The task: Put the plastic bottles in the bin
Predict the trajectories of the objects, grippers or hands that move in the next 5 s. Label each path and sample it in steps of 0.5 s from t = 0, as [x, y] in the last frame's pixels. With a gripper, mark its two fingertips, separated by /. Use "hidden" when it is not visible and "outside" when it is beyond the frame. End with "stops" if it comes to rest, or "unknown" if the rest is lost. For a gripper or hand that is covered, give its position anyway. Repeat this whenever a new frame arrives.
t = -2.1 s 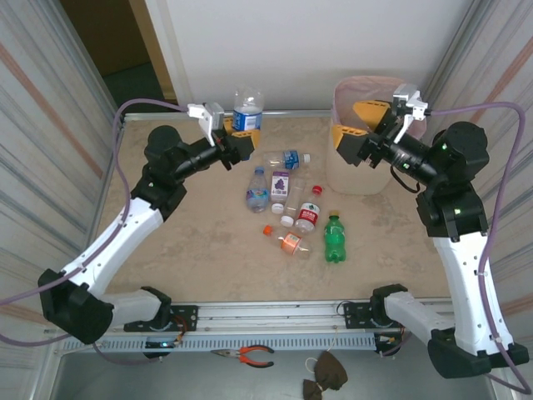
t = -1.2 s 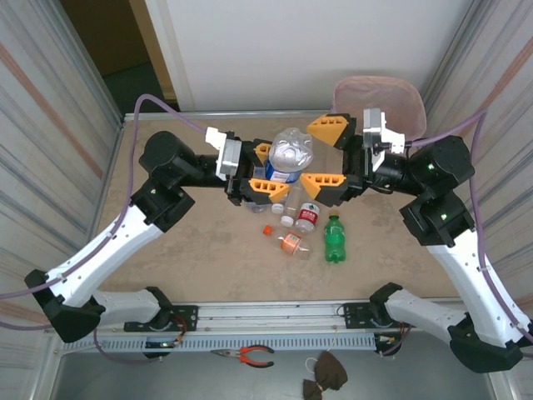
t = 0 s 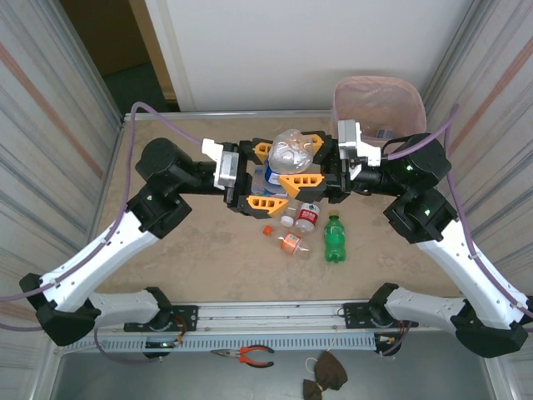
large clear bottle with dark blue label: [286, 162] [322, 134] [358, 106] [385, 87] [376, 108] [371, 119] hidden hidden [375, 129] hidden hidden
robot's left gripper: [291, 161]/[288, 200] [267, 151]/[275, 191] [265, 152]/[275, 188] [264, 153]/[275, 188] [265, 155]/[276, 187] [264, 153]/[275, 185] [260, 149]/[273, 178] [262, 150]/[277, 174] [259, 154]/[274, 166] [250, 170]/[272, 180] [243, 191]/[268, 197]
robot's right gripper: [282, 176]/[284, 150] [288, 157]/[295, 134] [343, 86]/[359, 78] [385, 77]/[398, 79] [368, 107]/[380, 110] [355, 133]/[370, 135] [353, 134]/[375, 136] [361, 115]/[388, 115] [371, 113]/[400, 114] [373, 126]/[403, 127] [373, 124]/[402, 126]

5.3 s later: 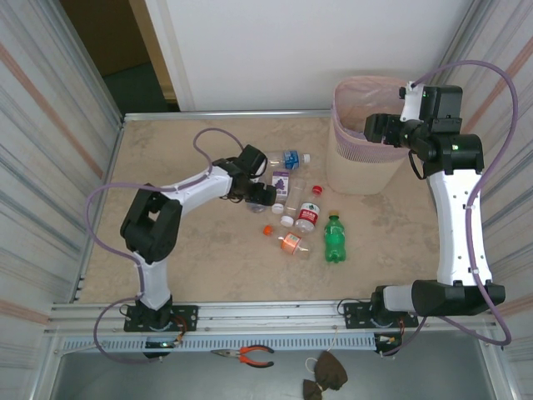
small clear bottle with light blue cap: [257, 190] [258, 190] [258, 189] [256, 185] [260, 157] [283, 160] [297, 161] [297, 161] [306, 152] [328, 134] [341, 129]
robot's left gripper: [244, 195]/[269, 200] [246, 201]/[270, 205] [247, 202]/[267, 205] [243, 198]/[262, 201] [251, 176]/[268, 181] [272, 165]/[284, 181] [286, 166]/[296, 186] [285, 164]/[295, 184] [283, 161]/[296, 186] [274, 153]/[290, 181] [271, 159]/[288, 187]
robot's right gripper: [372, 124]/[402, 126] [372, 124]/[402, 126] [372, 124]/[402, 126] [372, 123]/[402, 124] [364, 116]/[390, 117] [335, 121]/[352, 121] [304, 136]/[317, 138] [292, 149]/[303, 150] [295, 147]/[303, 148] [334, 116]/[344, 119] [375, 80]/[392, 81]

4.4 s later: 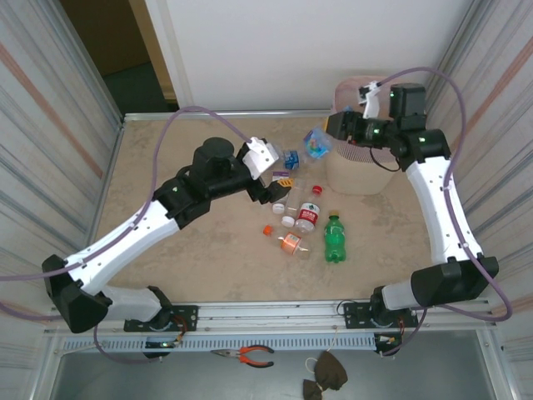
small clear bottle with light blue cap: [325, 135] [339, 130] [353, 124] [366, 119] stops
robot's left gripper: [275, 153]/[291, 181] [272, 159]/[288, 186] [270, 159]/[287, 187] [268, 163]/[285, 189] [267, 164]/[285, 190] [268, 164]/[285, 190] [272, 162]/[289, 187] [268, 163]/[287, 177] [266, 176]/[286, 181] stops
robot's right gripper: [324, 125]/[333, 128] [371, 82]/[386, 84] [375, 88]/[391, 83] [368, 103]/[382, 96] [360, 116]/[377, 108] [358, 102]/[383, 94] [364, 90]/[392, 84] [372, 102]/[402, 98] [375, 117]/[406, 113] [377, 120]/[408, 115] [376, 122]/[407, 117]

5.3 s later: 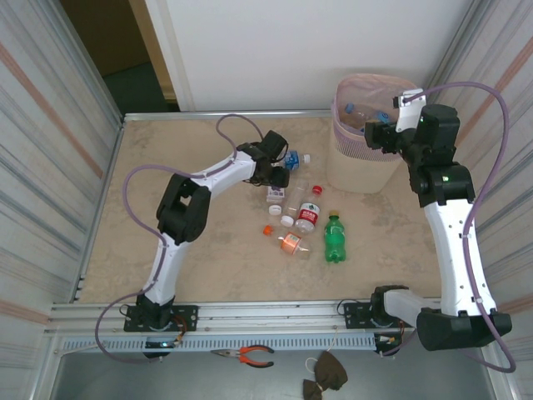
bottle with purple grape label: [276, 192] [276, 192] [275, 193] [273, 194] [271, 195] [267, 197] [268, 198] [269, 194] [275, 171] [299, 164] [306, 164]
robot's left gripper: [263, 180]/[282, 182] [261, 180]/[283, 183] [261, 181]/[284, 184] [263, 181]/[286, 184] [261, 189]/[281, 192] [259, 193]/[279, 197] [258, 197]/[278, 202] [257, 199]/[274, 205] [264, 170]/[280, 178] [291, 163]/[303, 178] [302, 166]/[312, 184]
robot's right gripper: [373, 122]/[404, 117] [369, 123]/[399, 117] [368, 122]/[398, 116] [367, 121]/[398, 115] [365, 121]/[396, 115] [364, 121]/[394, 115] [363, 122]/[393, 115] [360, 122]/[390, 115] [346, 122]/[372, 119] [325, 132]/[345, 133] [319, 146]/[334, 148]

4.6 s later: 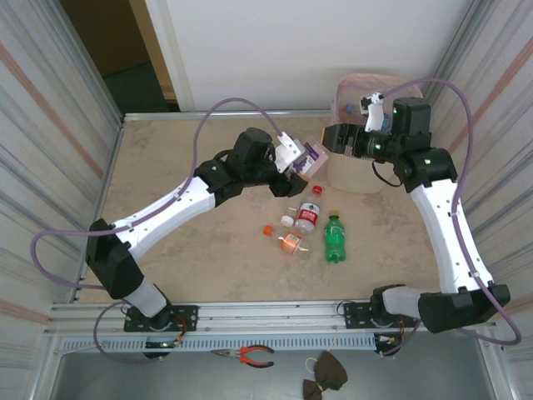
bottle with purple grape label: [305, 164] [306, 164] [307, 163] [319, 146] [365, 100] [376, 106] [368, 121] [366, 127] stops
robot's left gripper: [295, 164]/[306, 180] [302, 165]/[312, 183] [302, 161]/[312, 180] [290, 149]/[306, 176] [281, 154]/[297, 181] [277, 155]/[294, 182] [275, 158]/[293, 184] [274, 157]/[292, 183] [271, 157]/[289, 182] [270, 172]/[287, 192] [251, 200]/[269, 208]
robot's right gripper: [322, 134]/[342, 135] [319, 147]/[333, 149] [319, 149]/[328, 150] [330, 134]/[339, 135] [395, 83]/[403, 88] [392, 95]/[401, 102] [371, 116]/[378, 123] [374, 119]/[391, 129] [380, 112]/[401, 118] [386, 108]/[406, 113] [385, 121]/[405, 126]

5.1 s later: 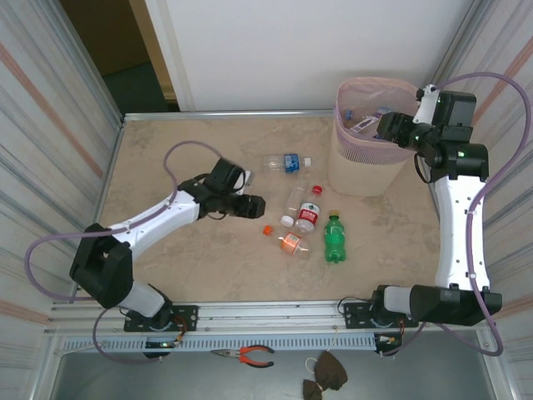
clear bottle with orange cap and label: [288, 242] [288, 242] [289, 242] [289, 241] [284, 232] [278, 214] [283, 200] [289, 185] [291, 184] [292, 177] [300, 157]
robot's left gripper: [243, 207]/[262, 210] [253, 230]/[266, 217] [268, 232]/[275, 221] [267, 232]/[271, 225] [261, 225]/[265, 219] [260, 187]/[265, 185] [273, 158]/[277, 162] [276, 149]/[277, 157] [279, 154]/[280, 164] [275, 146]/[278, 164] [251, 140]/[264, 165]
robot's right gripper: [385, 123]/[404, 128] [383, 124]/[403, 129] [384, 124]/[403, 129] [384, 124]/[403, 128] [384, 123]/[403, 128] [357, 129]/[372, 128] [309, 171]/[319, 151] [289, 195]/[295, 165] [286, 199]/[289, 174] [286, 195]/[288, 177] [301, 163]/[308, 149]

